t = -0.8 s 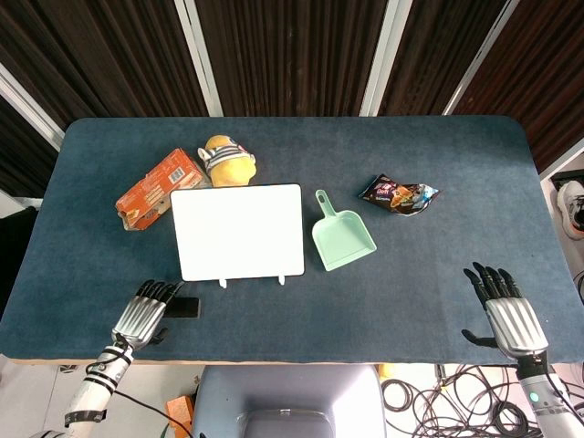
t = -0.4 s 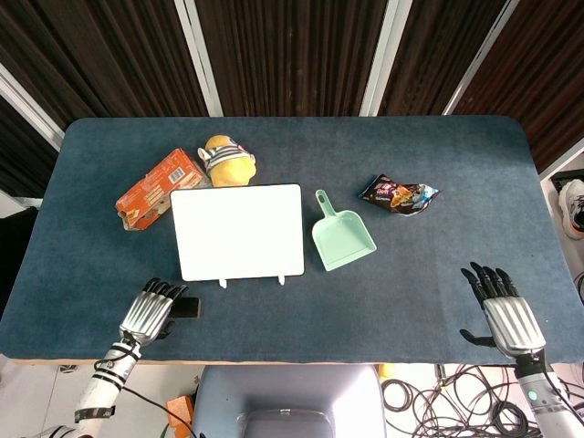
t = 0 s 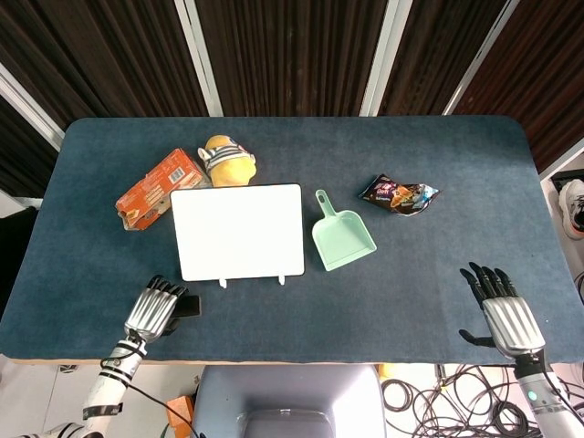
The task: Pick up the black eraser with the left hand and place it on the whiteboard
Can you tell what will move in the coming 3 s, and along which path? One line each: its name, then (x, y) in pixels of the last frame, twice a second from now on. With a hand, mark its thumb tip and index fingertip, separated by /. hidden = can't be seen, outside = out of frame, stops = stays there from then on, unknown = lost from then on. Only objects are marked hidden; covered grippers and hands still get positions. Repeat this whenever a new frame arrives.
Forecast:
black eraser: (181, 307) (172, 284) (195, 235) (208, 222) (215, 216) stops
left robot hand: (176, 320)/(187, 289) (168, 298)/(173, 268) (193, 248)/(194, 221) (205, 236)/(209, 209) (212, 230)/(219, 199) (212, 236)/(220, 195) (211, 242)/(219, 195)

